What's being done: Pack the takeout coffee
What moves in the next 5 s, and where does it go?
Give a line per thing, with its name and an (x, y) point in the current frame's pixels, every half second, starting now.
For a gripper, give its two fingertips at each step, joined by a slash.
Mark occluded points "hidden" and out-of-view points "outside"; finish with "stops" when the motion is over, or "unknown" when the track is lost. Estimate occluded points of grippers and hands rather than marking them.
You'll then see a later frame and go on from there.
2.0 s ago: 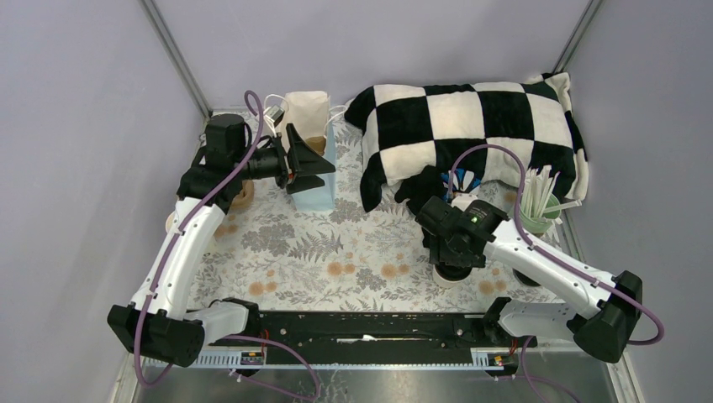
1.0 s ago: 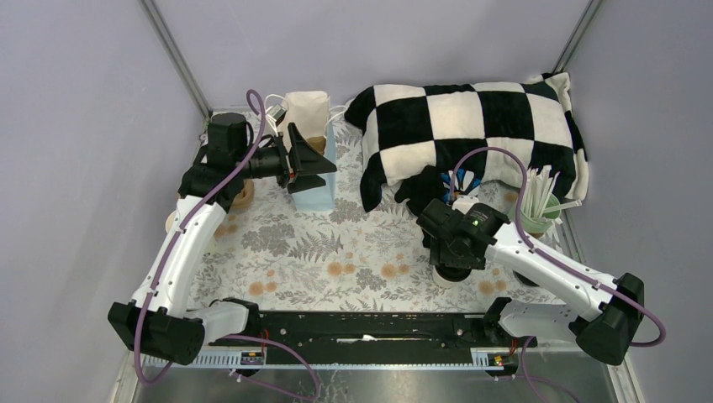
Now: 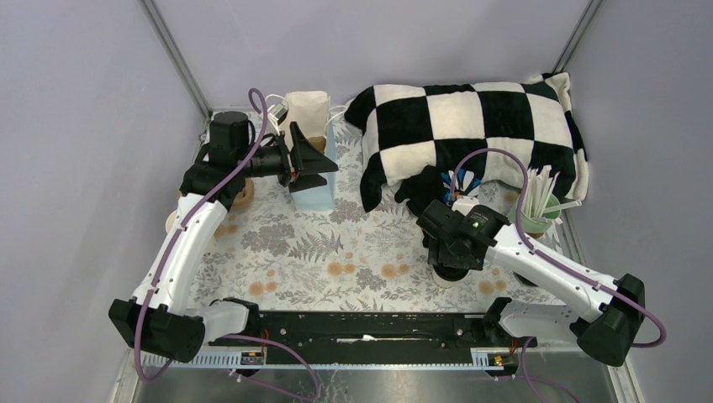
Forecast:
robot's left gripper: (328, 180)/(338, 166) (329, 179)/(339, 165) (329, 179)/(339, 165) (331, 179)/(342, 165) (361, 200)/(379, 195) (416, 246)/(429, 245) (431, 258)/(437, 257) (429, 263)/(436, 261) (433, 260)/(439, 259) (429, 258)/(440, 257) (432, 250)/(440, 249)
robot's right gripper: (438, 261)/(466, 264) (442, 261)/(470, 264) (440, 261)/(468, 264) (438, 259)/(470, 263) (445, 248)/(477, 254) (482, 247)/(499, 255) (473, 263)/(480, 266) stops

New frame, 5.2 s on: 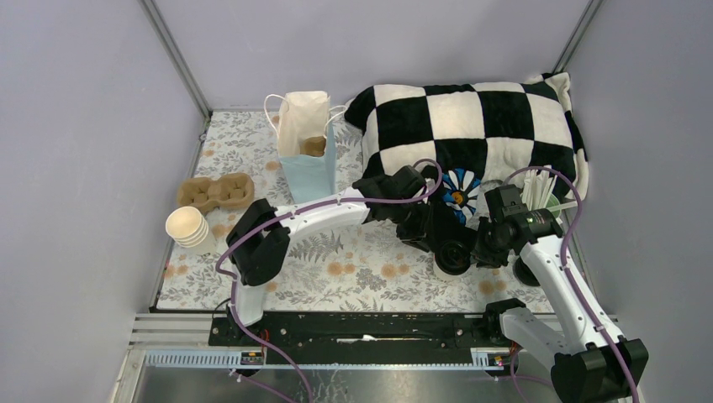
white coffee cup with black lid: (450, 262) (450, 262) (450, 261) (449, 261) (449, 260) (449, 260) (449, 260) (449, 261) (448, 263) (444, 262) (436, 259)
robot's left gripper: (430, 250)/(435, 250) (427, 250)/(436, 250) (432, 250)/(439, 250) (431, 250)/(435, 251) (431, 252)/(435, 252) (431, 253)/(433, 253) (431, 254)/(433, 254) (428, 253)/(434, 254) (422, 256)/(432, 257) (421, 253)/(435, 254) (405, 251)/(421, 252)
robot's right gripper: (470, 261)/(477, 264) (470, 261)/(476, 264) (470, 261)/(476, 264) (469, 259)/(476, 262) (467, 260)/(476, 263) (466, 259)/(479, 264) (466, 261)/(478, 266) (466, 260)/(479, 267) (468, 254)/(482, 260) (456, 246)/(487, 258) (437, 252)/(462, 263)

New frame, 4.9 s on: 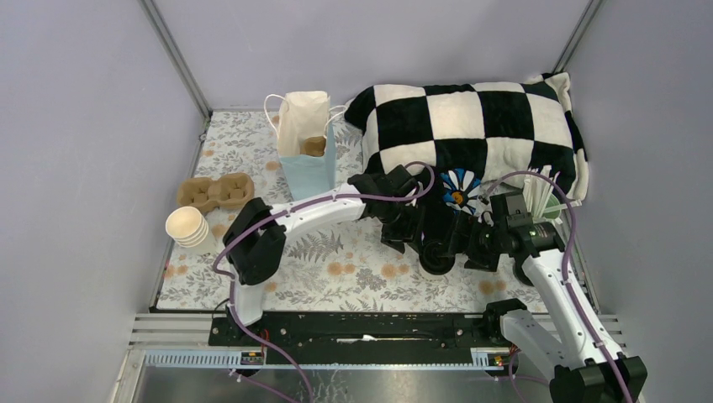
white coffee cup with black lid: (437, 259) (430, 259) (421, 256) (407, 255) stops
robot's left gripper: (406, 252)/(422, 252) (393, 252)/(413, 253) (380, 244)/(404, 245) (376, 253)/(397, 248) (386, 257)/(401, 252) (388, 260)/(397, 257) (387, 261)/(394, 258) (391, 258)/(399, 256) (390, 259)/(398, 257) (390, 260)/(398, 257) (383, 256)/(401, 253)
robot's right gripper: (437, 253)/(464, 264) (432, 247)/(449, 257) (425, 249)/(438, 258) (404, 244)/(419, 255) (412, 243)/(421, 255) (412, 248)/(417, 258) (411, 249)/(417, 260) (408, 239)/(420, 252) (408, 243)/(417, 254) (408, 242)/(416, 253) (413, 242)/(431, 255)

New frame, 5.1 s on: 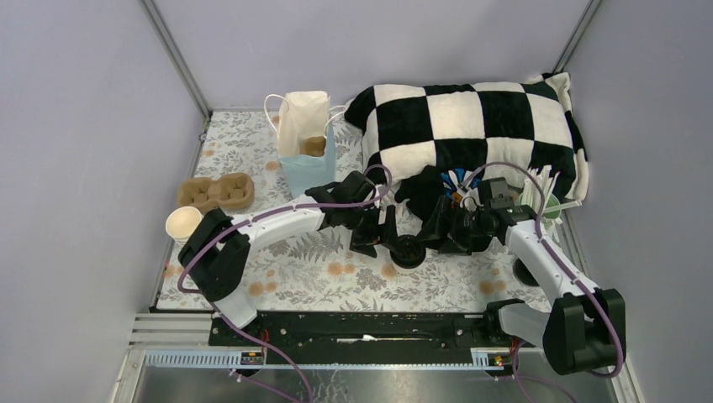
white coffee cup with black lid: (407, 254) (407, 254) (407, 254) (407, 254) (407, 254) (408, 253) (409, 252) (413, 247) (420, 240) (426, 237) (429, 235)
robot's left gripper: (378, 255)/(401, 252) (362, 221)/(388, 220) (334, 216)/(361, 214) (328, 218)/(356, 216) (328, 220)/(356, 218) (328, 216)/(357, 214) (328, 215)/(357, 214) (322, 206)/(353, 202) (253, 149)/(288, 133) (262, 125)/(280, 113) (289, 109)/(289, 109)
robot's right gripper: (417, 237)/(438, 250) (401, 245)/(433, 238) (395, 252)/(427, 240) (393, 251)/(423, 241) (394, 252)/(422, 244) (396, 251)/(424, 243) (397, 251)/(425, 242) (398, 249)/(424, 241) (412, 239)/(438, 231) (424, 236)/(451, 228) (428, 236)/(455, 227)

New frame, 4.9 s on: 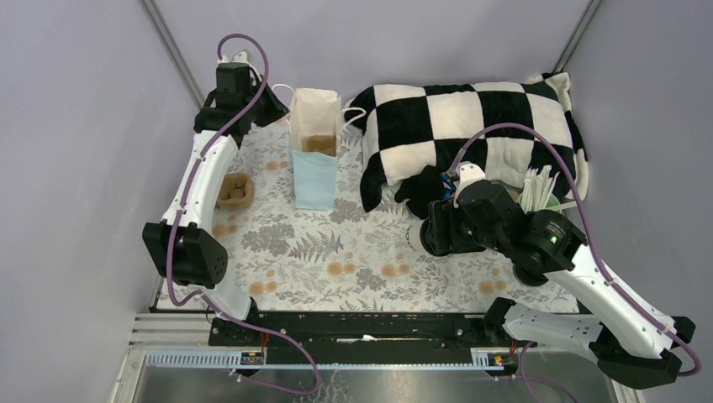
white coffee cup with black lid: (429, 236) (431, 223) (434, 207) (469, 195) (449, 188) (448, 187) (426, 186) (421, 187) (423, 189) (416, 194) (389, 208)
light blue paper bag: (315, 148) (339, 177) (367, 218) (365, 236) (333, 227) (328, 224) (328, 224) (328, 224) (328, 224) (336, 215) (345, 214)
robot's left gripper: (287, 109)/(287, 109) (302, 114)/(302, 114) (351, 167)/(351, 167) (358, 201)/(358, 201) (316, 178)/(317, 178) (290, 167)/(319, 160) (281, 207)/(312, 188) (263, 232)/(287, 215) (283, 229)/(292, 224) (292, 207)/(292, 207) (302, 196)/(302, 196)
robot's right gripper: (427, 236)/(454, 228) (430, 226)/(458, 215) (439, 212)/(468, 200) (476, 198)/(509, 191) (448, 194)/(479, 185) (447, 193)/(478, 184) (426, 193)/(455, 182) (423, 195)/(451, 181) (428, 197)/(456, 183) (423, 204)/(448, 185) (402, 216)/(418, 188)

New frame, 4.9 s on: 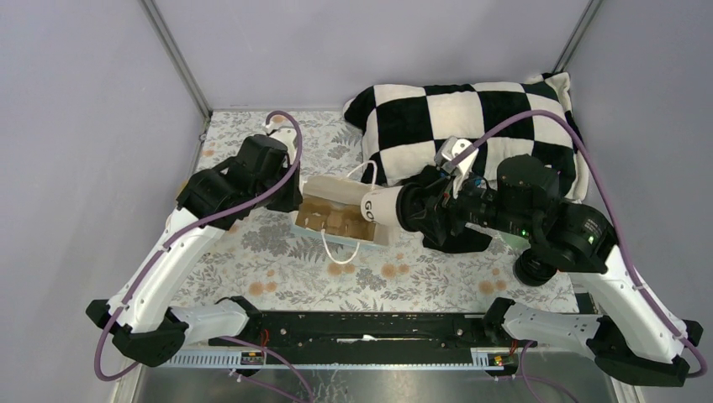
white coffee cup with black lid: (392, 207) (368, 212) (358, 225) hidden hidden hidden hidden hidden hidden hidden hidden
robot's left gripper: (301, 199)/(301, 199) (314, 191)/(314, 191) (313, 206)/(313, 206) (311, 211)/(311, 211) (309, 216)/(309, 216) stops
robot's right gripper: (405, 218)/(422, 191) (382, 218)/(398, 193) (363, 233)/(380, 205) (362, 227)/(372, 195) (360, 235)/(360, 205) (357, 231)/(353, 202) (365, 229)/(363, 202) (363, 222)/(360, 195) (371, 217)/(368, 190) stops

